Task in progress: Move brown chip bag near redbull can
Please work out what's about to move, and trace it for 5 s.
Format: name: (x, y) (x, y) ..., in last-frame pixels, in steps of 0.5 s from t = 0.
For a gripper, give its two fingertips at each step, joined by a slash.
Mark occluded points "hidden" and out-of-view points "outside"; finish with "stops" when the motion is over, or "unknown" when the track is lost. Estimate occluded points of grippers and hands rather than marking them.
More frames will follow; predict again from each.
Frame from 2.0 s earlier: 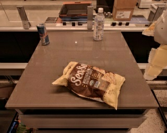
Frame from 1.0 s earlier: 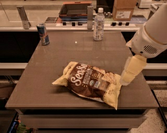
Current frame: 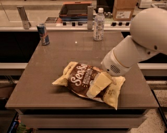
brown chip bag: (91, 83) (90, 83) (89, 83) (89, 83) (89, 82) (89, 82) (89, 82) (89, 82) (89, 82) (89, 74) (89, 67)
robot gripper with yellow fingers: (89, 96)/(101, 64) (80, 98)/(93, 69) (79, 95)/(90, 74) (81, 91)/(88, 78) (82, 89)/(88, 79) (82, 88)/(88, 79) (82, 88)/(88, 79) (82, 88)/(88, 79) (82, 88)/(88, 79) (82, 79)/(88, 70) (83, 70)/(88, 61)

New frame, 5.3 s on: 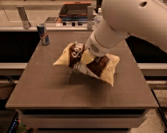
brown chip bag: (89, 62) (85, 51) (79, 42) (76, 36) (73, 33) (70, 30) (67, 30) (66, 30) (67, 30) (65, 37) (65, 40)
robot gripper with yellow fingers: (83, 64)/(88, 55) (80, 52)/(86, 44) (73, 42)/(80, 35) (71, 37)/(78, 30) (69, 33)/(75, 27) (66, 31)/(72, 25) (62, 30)/(69, 25) (62, 30)/(68, 25) (62, 30)/(69, 25) (55, 34)/(77, 23) (52, 35)/(79, 23)

